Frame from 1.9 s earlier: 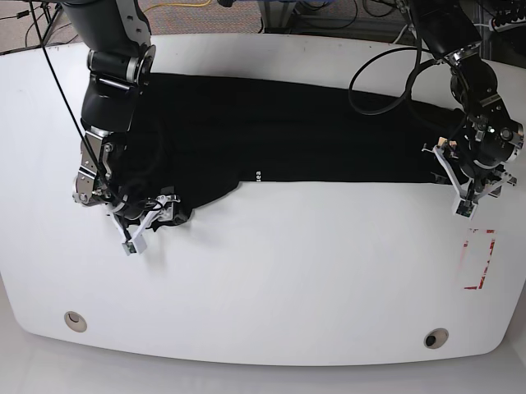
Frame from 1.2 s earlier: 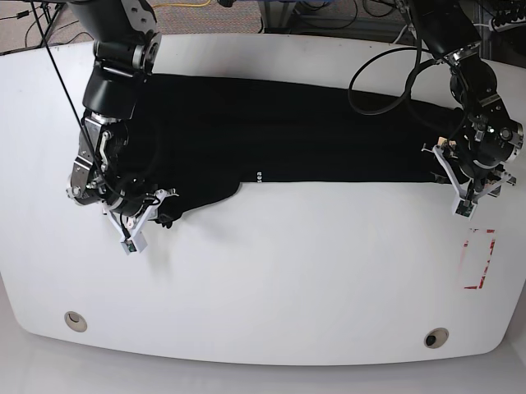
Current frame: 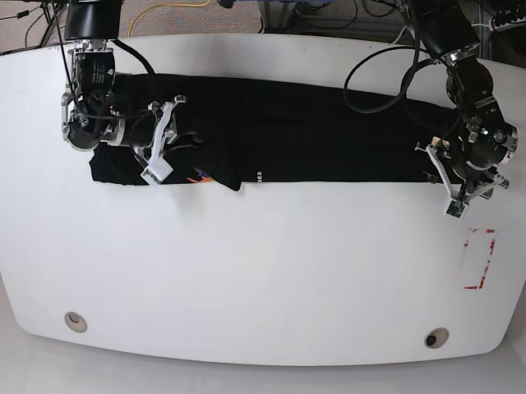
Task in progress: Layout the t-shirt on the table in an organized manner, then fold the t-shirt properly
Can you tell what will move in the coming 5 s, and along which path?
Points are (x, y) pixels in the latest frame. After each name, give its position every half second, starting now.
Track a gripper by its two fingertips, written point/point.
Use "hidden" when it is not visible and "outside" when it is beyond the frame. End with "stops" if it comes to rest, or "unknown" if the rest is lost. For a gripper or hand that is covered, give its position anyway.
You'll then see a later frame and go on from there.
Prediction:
robot's left gripper: (458, 195)/(433, 185) (456, 191)/(431, 181) (456, 191)/(431, 181) (456, 191)/(431, 181) (456, 190)/(431, 180) (456, 191)/(431, 181) (456, 195)/(431, 185) (450, 196)/(425, 185) (450, 196)/(425, 185) (450, 197)/(426, 186) (468, 203)/(442, 196)
robot's right gripper: (213, 141)/(209, 144) (222, 112)/(205, 136) (223, 144)/(204, 157) (243, 143)/(225, 155) (287, 132)/(270, 149) (252, 155)/(234, 175) (244, 165)/(242, 167) (262, 157)/(260, 158) (218, 180)/(216, 181) (162, 157)/(160, 158) (164, 141)/(162, 142)

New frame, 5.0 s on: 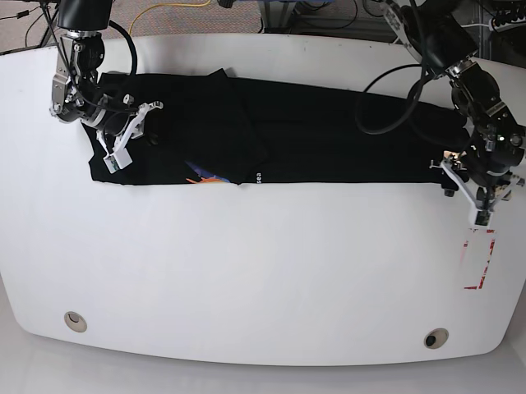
black t-shirt: (263, 130) (263, 130) (263, 130) (263, 129) (265, 127) (251, 131) (228, 131) (214, 131) stops
robot's left gripper: (472, 202)/(446, 197) (479, 175)/(450, 179) (470, 155)/(446, 159) (439, 157)/(424, 155) (439, 152)/(435, 151) (399, 175)/(395, 172) (316, 172)/(312, 168) (275, 163)/(272, 159) (278, 172)/(266, 160) (247, 183)/(231, 161) (317, 189)/(305, 177)

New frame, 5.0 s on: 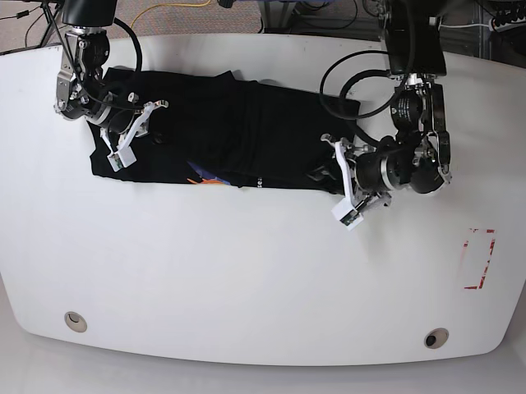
black t-shirt: (215, 131) (215, 131) (218, 133) (220, 135) (231, 141) (231, 141) (233, 141) (233, 143) (223, 151) (223, 155) (226, 159)
robot's left gripper: (315, 191)/(300, 177) (317, 159)/(314, 155) (327, 154)/(325, 152) (334, 156)/(331, 155) (343, 158)/(341, 156) (343, 158)/(341, 156) (344, 158)/(341, 156) (344, 158)/(341, 156) (327, 158)/(324, 157) (285, 159)/(282, 158) (273, 162)/(270, 161)
robot's right gripper: (170, 141)/(167, 142) (170, 142)/(168, 143) (167, 164)/(150, 174) (108, 161)/(76, 158) (103, 143)/(76, 132) (137, 148)/(110, 140) (163, 157)/(140, 151) (147, 154)/(143, 153) (150, 167)/(145, 169) (185, 175)/(180, 178) (219, 175)/(214, 179)

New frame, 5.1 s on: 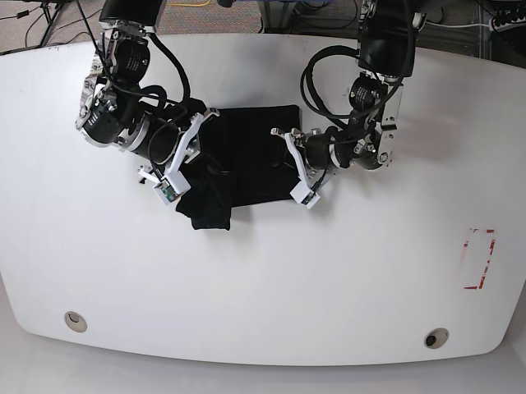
black t-shirt: (227, 159) (231, 157) (235, 154) stops
robot's left gripper: (272, 163)/(270, 161) (272, 162)/(270, 161) (272, 162)/(269, 161) (273, 165)/(264, 160) (295, 185)/(277, 175) (363, 213)/(344, 204) (451, 233)/(431, 227) (445, 216)/(424, 207) (369, 193)/(350, 178) (274, 180)/(257, 161) (247, 153)/(235, 140)
robot's right gripper: (224, 174)/(218, 178) (247, 170)/(237, 177) (271, 172)/(240, 192) (265, 175)/(233, 195) (246, 175)/(215, 196) (242, 173)/(211, 195) (239, 200)/(219, 213) (215, 195)/(213, 196) (210, 211)/(207, 212) (186, 218)/(183, 220) (181, 215)/(178, 216)

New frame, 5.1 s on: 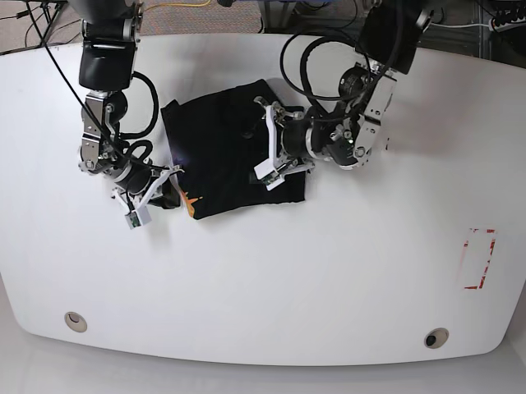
black t-shirt: (235, 151) (242, 179) (249, 180) (249, 180) (248, 179) (245, 175) (259, 171) (265, 171) stops
robot's left gripper: (254, 151)/(242, 138) (267, 182)/(257, 170) (267, 193)/(260, 176) (271, 201)/(263, 183) (293, 165)/(283, 150) (300, 175)/(290, 162) (306, 209)/(295, 198) (331, 231)/(320, 219) (333, 230)/(322, 213) (337, 213)/(325, 196) (295, 185)/(283, 168)
robot's right gripper: (179, 211)/(177, 212) (187, 169)/(185, 170) (183, 183)/(180, 184) (195, 232)/(192, 233) (213, 229)/(211, 231) (200, 196)/(198, 197) (227, 156)/(225, 157) (229, 159)/(227, 161) (219, 196)/(216, 197) (221, 214)/(218, 215) (191, 252)/(189, 254)

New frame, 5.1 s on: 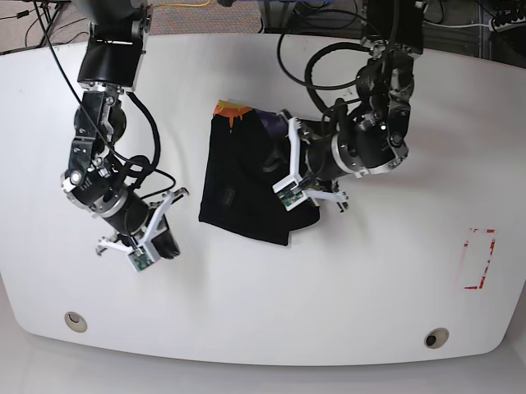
black t-shirt: (264, 172) (263, 172) (262, 172) (314, 165) (400, 154) (487, 143) (496, 135) (506, 128) (510, 125) stops
robot's left gripper: (280, 189)/(268, 171) (237, 191)/(226, 174) (242, 175)/(229, 165) (311, 172)/(299, 160) (428, 167)/(415, 156) (479, 139)/(466, 130) (501, 122)/(487, 114) (494, 183)/(478, 174) (414, 227)/(395, 219) (391, 156)/(373, 147) (393, 44)/(375, 35)
robot's right gripper: (179, 254)/(177, 256) (142, 234)/(139, 236) (134, 223)/(131, 224) (134, 226)/(130, 227) (135, 220)/(132, 221) (135, 221)/(132, 222) (135, 222)/(131, 223) (143, 217)/(140, 219) (167, 198)/(164, 199) (173, 124)/(170, 126) (175, 46)/(172, 47)

